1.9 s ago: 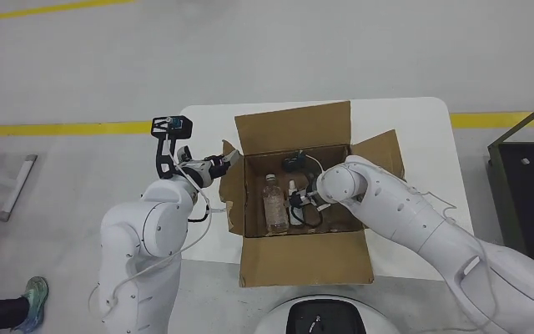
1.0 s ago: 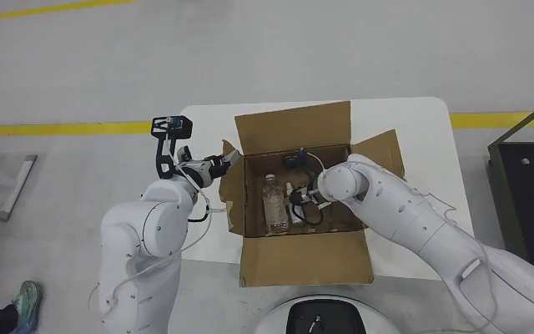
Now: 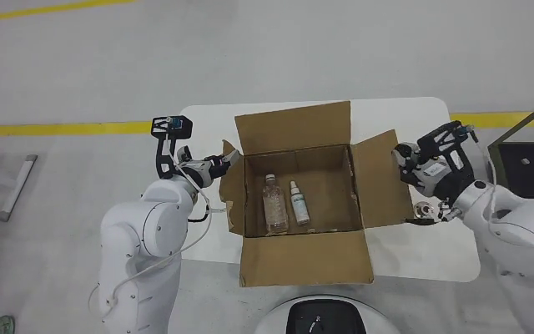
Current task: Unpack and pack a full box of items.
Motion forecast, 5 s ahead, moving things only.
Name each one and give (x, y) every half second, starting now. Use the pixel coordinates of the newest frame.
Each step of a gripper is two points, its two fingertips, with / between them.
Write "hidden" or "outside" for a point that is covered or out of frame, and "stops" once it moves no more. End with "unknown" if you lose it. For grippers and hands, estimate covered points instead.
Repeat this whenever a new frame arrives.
robot's right gripper: (391, 152)/(392, 152) (457, 193)/(457, 193) (444, 224)/(444, 223) (444, 208)/(445, 208) (437, 206)/(438, 205) (433, 207)/(435, 206) (421, 208)/(438, 199) (419, 212)/(441, 200) (416, 212)/(436, 201) (417, 215)/(437, 204) (416, 216)/(435, 206)

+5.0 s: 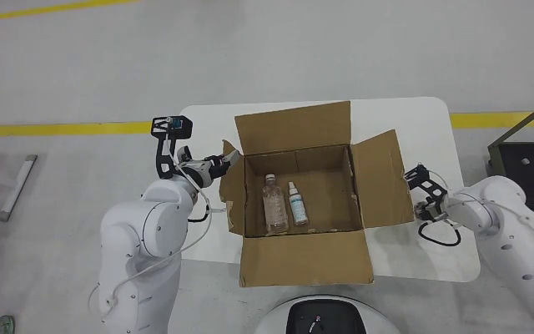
round metal flange: (424, 210) (424, 210) (424, 210) (422, 193) (404, 164) (341, 182) (330, 188) (322, 192) (317, 200) stops
robot's right gripper: (416, 216)/(435, 206) (417, 215)/(435, 205) (419, 214)/(432, 207) (423, 194)/(430, 191) (401, 165)/(407, 159) (339, 184)/(343, 178) (327, 189)/(331, 185) (319, 192)/(324, 188) (313, 202)/(319, 198) (310, 201)/(325, 194) (294, 178)/(320, 163)

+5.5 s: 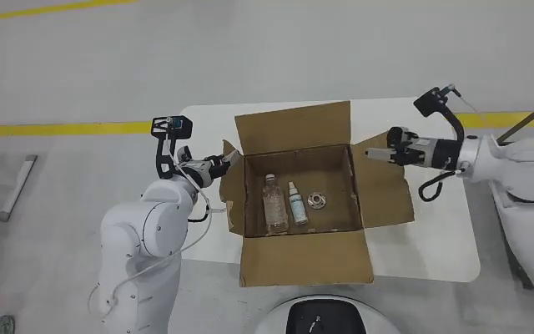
cardboard box: (305, 192) (305, 192) (305, 192) (322, 188) (340, 190) (341, 190) (341, 190) (341, 190) (340, 190) (337, 190) (335, 190)
clear plastic bottle: (275, 205) (275, 205) (275, 205) (281, 202) (295, 200) stops
small white spray bottle: (298, 204) (298, 204) (298, 204) (304, 203) (321, 202) (332, 200) stops
round metal flange: (316, 200) (316, 200) (316, 200) (332, 196) (346, 199) stops
blue and white pen: hidden hidden hidden (290, 205) (305, 204) stops
robot's left gripper: (186, 155)/(241, 154) (186, 155)/(241, 154) (186, 155)/(241, 154) (186, 155)/(241, 154) (186, 155)/(241, 154) (186, 155)/(241, 154) (186, 155)/(241, 154) (186, 155)/(241, 154) (186, 155)/(241, 154) (186, 155)/(241, 154) (205, 149)/(244, 155)
robot's right gripper: (365, 156)/(389, 139) (410, 167)/(406, 168) (376, 171)/(374, 173) (400, 167)/(399, 167) (422, 173)/(421, 174) (449, 162)/(456, 157) (450, 155)/(450, 154) (467, 151)/(467, 151) (401, 169)/(402, 169) (366, 194)/(366, 194) (380, 180)/(380, 179)

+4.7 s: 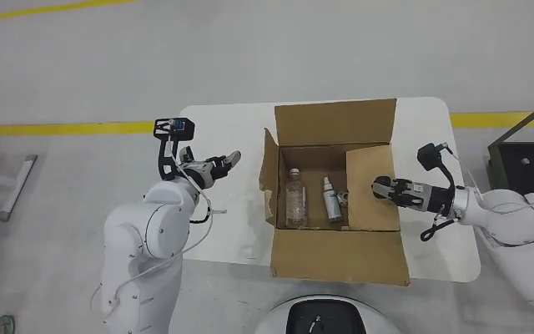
cardboard box: (335, 190) (335, 190) (335, 190) (336, 190) (334, 192) (331, 195) (329, 197) (329, 201) (330, 203) (332, 202) (335, 201)
small white spray bottle: (332, 200) (332, 200) (332, 200) (332, 200) (328, 201) (324, 201) (319, 201) (322, 200) stops
robot's left gripper: (188, 155)/(242, 155) (224, 150)/(237, 152) (230, 158)/(231, 158) (258, 172)/(259, 172) (289, 175)/(289, 175) (292, 182)/(292, 182) (266, 158)/(299, 184) (249, 161)/(293, 195) (249, 161)/(293, 195) (240, 183)/(271, 233) (236, 213)/(257, 264)
robot's right gripper: (370, 187)/(370, 187) (385, 176)/(385, 176) (396, 169)/(396, 169) (429, 153)/(429, 153) (425, 138)/(425, 138) (411, 127)/(412, 127) (389, 118)/(389, 118) (364, 144)/(364, 144) (350, 176)/(350, 176) stops

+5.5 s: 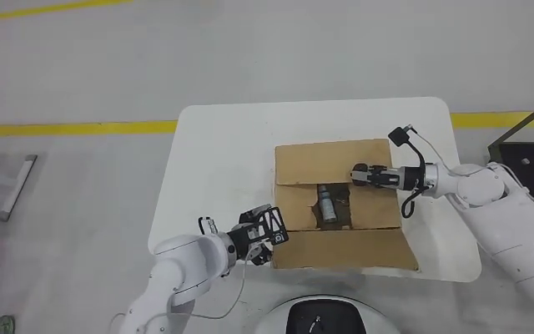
cardboard box: (337, 200) (338, 196) (339, 191) stops
robot's left gripper: (263, 203)/(281, 258) (263, 171)/(295, 223) (258, 165)/(294, 206) (252, 167)/(290, 204) (246, 169)/(284, 206) (236, 190)/(271, 225) (250, 182)/(282, 217) (240, 172)/(279, 202) (232, 171)/(273, 198) (237, 169)/(275, 201) (255, 173)/(270, 188)
robot's right gripper: (349, 176)/(349, 176) (352, 169)/(352, 169) (360, 161)/(361, 161) (339, 180)/(339, 180) (337, 180)/(337, 179) (337, 180)/(337, 180) (338, 179)/(338, 179) (337, 178)/(337, 178) stops

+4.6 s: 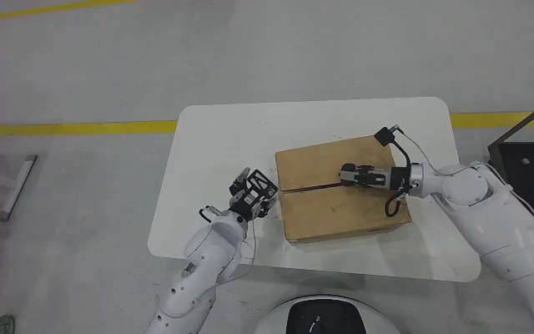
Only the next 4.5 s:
cardboard box: (341, 190) (341, 190) (341, 190) (341, 190) (341, 190) (342, 188) (340, 188) (335, 190) (329, 191) (322, 192)
robot's left gripper: (241, 169)/(277, 201) (260, 177)/(266, 182) (254, 170)/(264, 179) (239, 156)/(278, 189) (240, 147)/(281, 178) (254, 125)/(296, 162) (280, 117)/(315, 159) (296, 113)/(327, 159) (302, 114)/(332, 160) (322, 122)/(346, 170)
robot's right gripper: (338, 176)/(338, 176) (338, 175)/(338, 175) (336, 177)/(336, 177) (335, 178)/(335, 178) (334, 180)/(334, 180) (336, 178)/(336, 178) (367, 158)/(367, 158) (409, 153)/(409, 153) (376, 174)/(376, 174) (370, 180)/(370, 180)

